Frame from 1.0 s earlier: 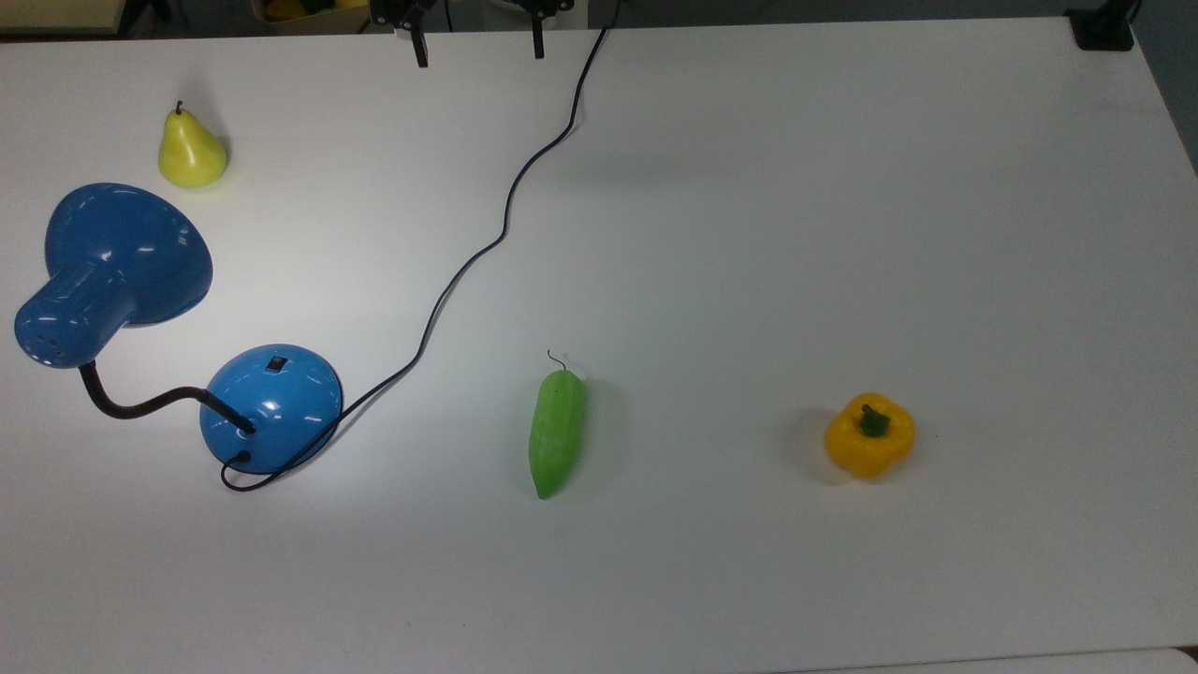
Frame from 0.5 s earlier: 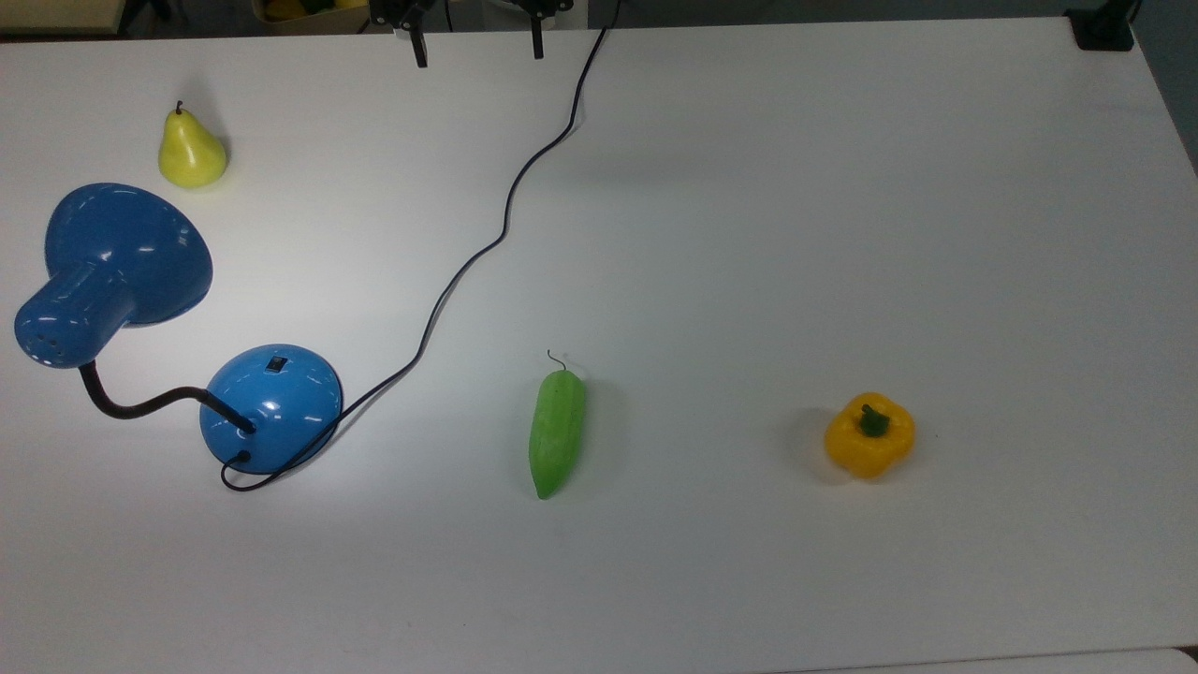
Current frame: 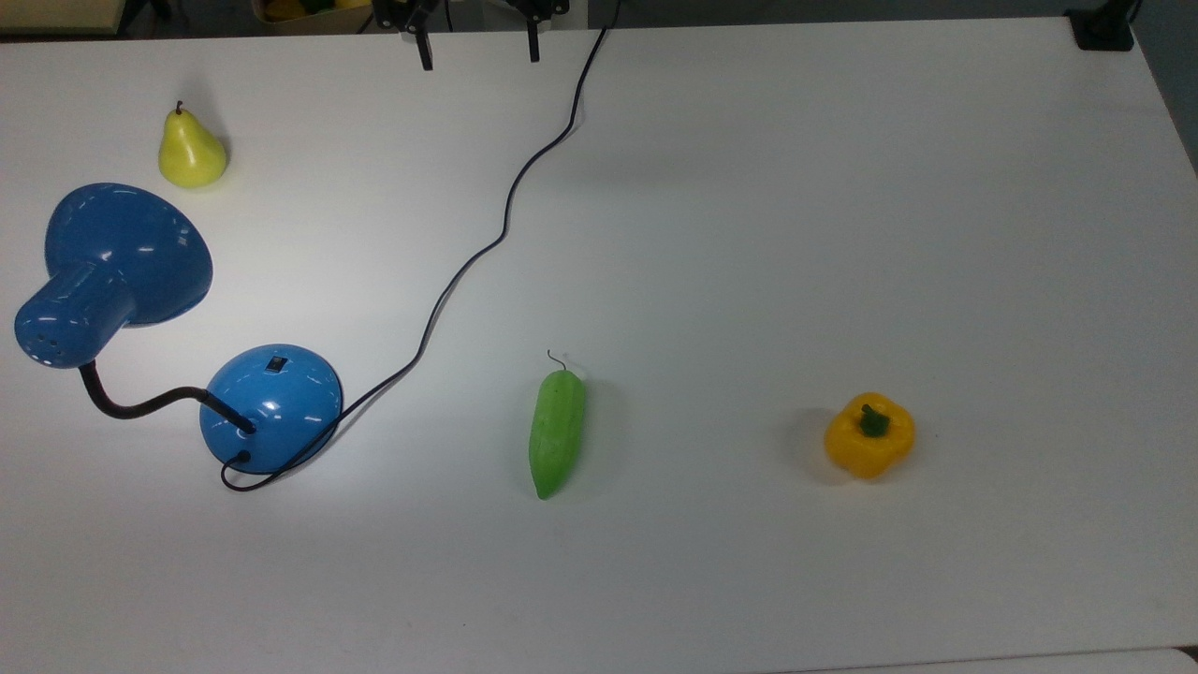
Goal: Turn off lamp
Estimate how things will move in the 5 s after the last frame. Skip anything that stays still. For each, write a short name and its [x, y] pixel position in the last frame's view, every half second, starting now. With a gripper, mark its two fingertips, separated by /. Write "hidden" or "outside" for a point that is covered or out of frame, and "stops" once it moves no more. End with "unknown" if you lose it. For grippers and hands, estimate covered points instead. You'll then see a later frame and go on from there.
gripper: [432, 62]/[529, 54] [494, 69]/[504, 68] [500, 71]/[501, 71] [464, 92]/[465, 92] [392, 172]/[393, 172] [330, 240]/[331, 241] [291, 294]/[291, 294] [289, 316]/[289, 316] [283, 329]/[283, 330] [274, 344]/[275, 344] [271, 355]/[272, 355]

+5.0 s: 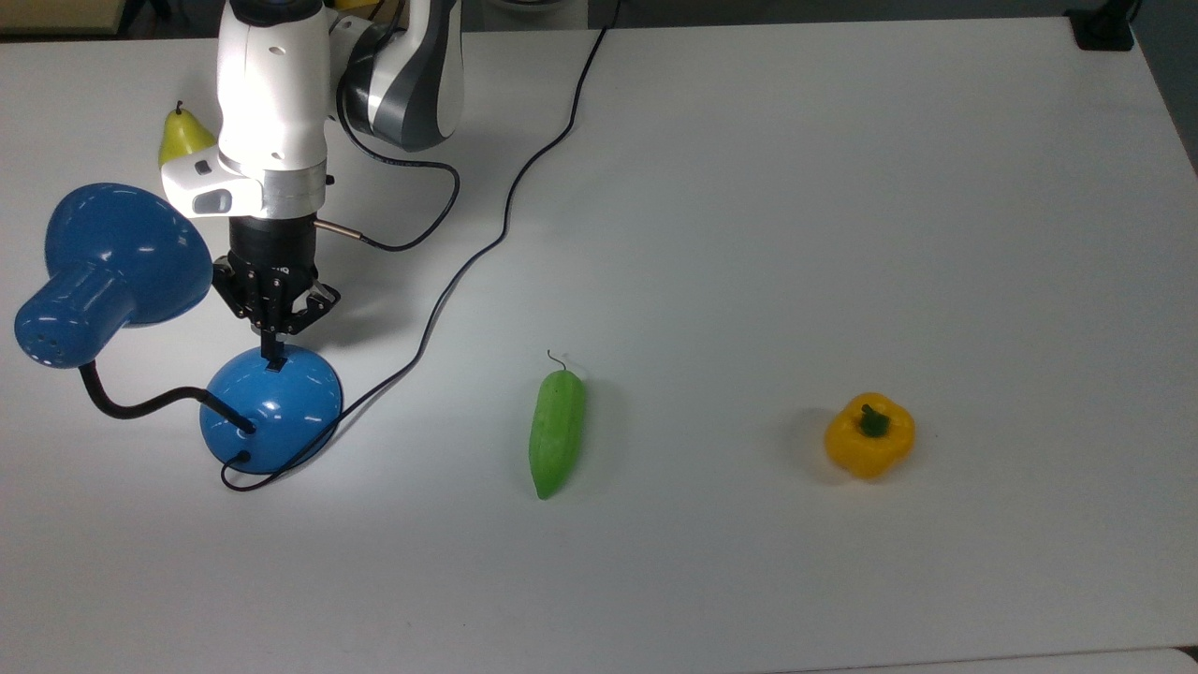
gripper: [272, 355]/[272, 355] [273, 356]/[273, 356] [273, 356]/[273, 356] [274, 356]/[274, 356] [275, 356]/[276, 356] [289, 325]/[290, 325] [318, 210]/[350, 215] [288, 90]/[374, 104] [325, 38]/[417, 57] [436, 27]/[536, 35] [440, 44]/[543, 44]

